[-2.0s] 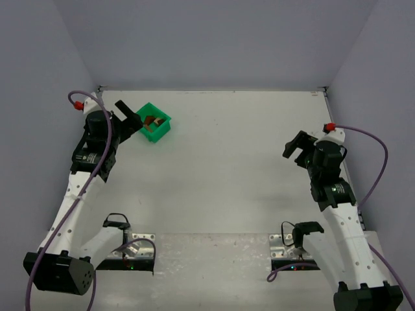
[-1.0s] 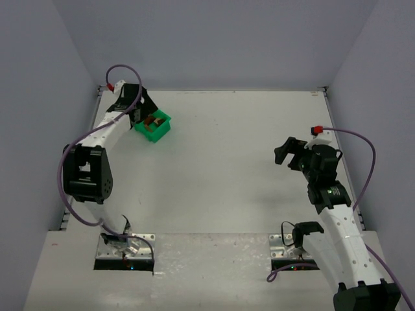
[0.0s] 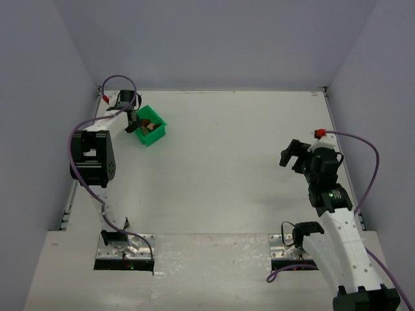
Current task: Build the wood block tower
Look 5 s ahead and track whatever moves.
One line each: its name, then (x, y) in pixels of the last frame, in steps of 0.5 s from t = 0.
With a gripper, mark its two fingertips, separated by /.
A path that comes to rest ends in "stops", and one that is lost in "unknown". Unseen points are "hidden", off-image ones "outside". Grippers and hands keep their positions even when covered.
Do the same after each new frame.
green plastic bin: (148, 125) (155, 124) (165, 131) (170, 146) (179, 157) (182, 160) (183, 161) (185, 159) (188, 161) (188, 160) (186, 158)
robot's left gripper: (134, 129)/(135, 128) (159, 108)/(160, 108) (161, 132)/(162, 132) (166, 151)/(167, 151) (185, 154)/(186, 155) (188, 153)/(188, 153) (189, 152)/(189, 152) (192, 153)/(192, 154) (195, 155)/(195, 156) (193, 153)/(193, 154) (193, 150)/(193, 151)
robot's right gripper: (284, 151)/(306, 157) (284, 150)/(306, 157) (284, 151)/(306, 157) (283, 151)/(305, 157) (283, 152)/(305, 158) (283, 152)/(305, 158) (280, 152)/(302, 158) (278, 153)/(300, 159) (279, 153)/(301, 158) (269, 158)/(288, 165) (266, 157)/(285, 164)

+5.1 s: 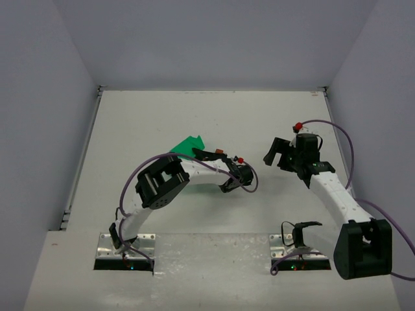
green plastic bin: (185, 157) (183, 147) (180, 136) (177, 123) (166, 119) (153, 124) (154, 132) stops
small red-brown cube: (219, 153) (218, 154) (218, 156) (217, 159) (216, 162) (216, 162) (216, 162) (216, 162) hidden hidden hidden
robot's left gripper: (193, 150)/(193, 150) (195, 149)/(195, 150) (194, 142)/(194, 143) (159, 100)/(160, 100) (147, 114)/(148, 114) (145, 122)/(145, 122) (132, 125)/(151, 126) (136, 109)/(158, 107) (144, 143)/(165, 138) (143, 141)/(164, 135) (143, 141)/(164, 135)
robot's right gripper: (266, 158)/(285, 164) (263, 158)/(282, 164) (263, 158)/(281, 165) (263, 157)/(282, 163) (263, 158)/(282, 163) (264, 159)/(283, 165) (264, 160)/(283, 165) (246, 162)/(264, 158) (214, 166)/(236, 161) (209, 164)/(218, 161) (213, 170)/(218, 168)

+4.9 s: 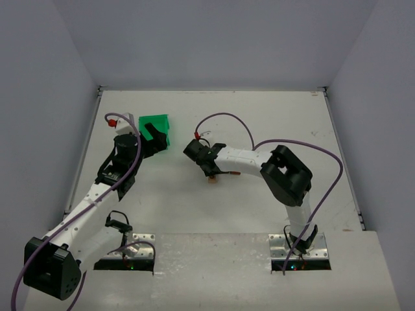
dark brown arch block: (222, 169) hidden (222, 164) (221, 158) (217, 159) (217, 161) (217, 163) (216, 162) (211, 153) (192, 164) (185, 171)
small red-brown cube: hidden hidden hidden (216, 163) (217, 167) (217, 170) stops
robot's left gripper: (143, 141)/(164, 135) (144, 141)/(165, 135) (160, 138)/(179, 139) (208, 158)/(216, 181) (208, 158)/(218, 176) (214, 159)/(219, 174) (216, 164)/(219, 173) (219, 164)/(221, 170) (210, 155)/(214, 158) (190, 164)/(195, 164) (186, 170)/(191, 170)
robot's right gripper: (213, 169)/(218, 168) (214, 168)/(215, 167) (213, 162)/(213, 162) (218, 163)/(218, 163) (220, 158)/(220, 158) (220, 160)/(220, 160) (220, 162)/(220, 162) (220, 162)/(220, 163) (218, 139)/(226, 143) (254, 158)/(274, 163) (261, 164)/(282, 168)

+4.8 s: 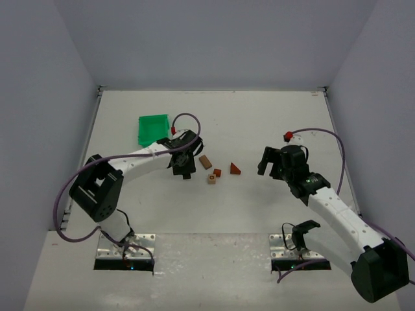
robot's left gripper: (185, 172)/(190, 172) (184, 169)/(189, 169) (186, 171)/(191, 172) (186, 173)/(191, 174) (181, 173)/(195, 178) (184, 152)/(206, 155) (198, 162)/(220, 166) (201, 176)/(222, 181) (205, 177)/(222, 181) (209, 177)/(220, 179) (209, 180)/(216, 181)

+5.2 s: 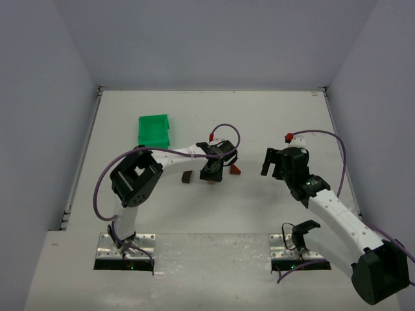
light wooden cube with marking: (211, 179) hidden hidden hidden hidden hidden hidden hidden (186, 173) stops
robot's left gripper: (210, 180)/(215, 181) (205, 172)/(211, 173) (182, 171)/(188, 172) (186, 168)/(191, 169) (185, 172)/(190, 173) stops

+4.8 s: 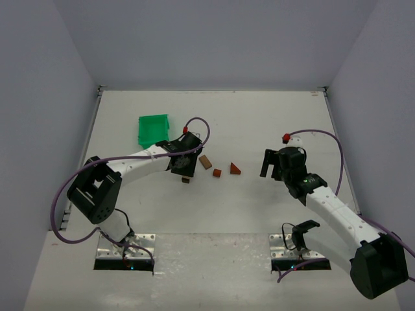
robot's left gripper: (184, 173)/(190, 174) (184, 172)/(189, 174) (184, 171)/(189, 173) (182, 171)/(193, 174) (187, 154)/(209, 157) (197, 158)/(219, 154) (201, 162)/(221, 156) (201, 163)/(219, 157) (204, 163)/(217, 159) (203, 163)/(212, 160) (206, 162)/(210, 161)

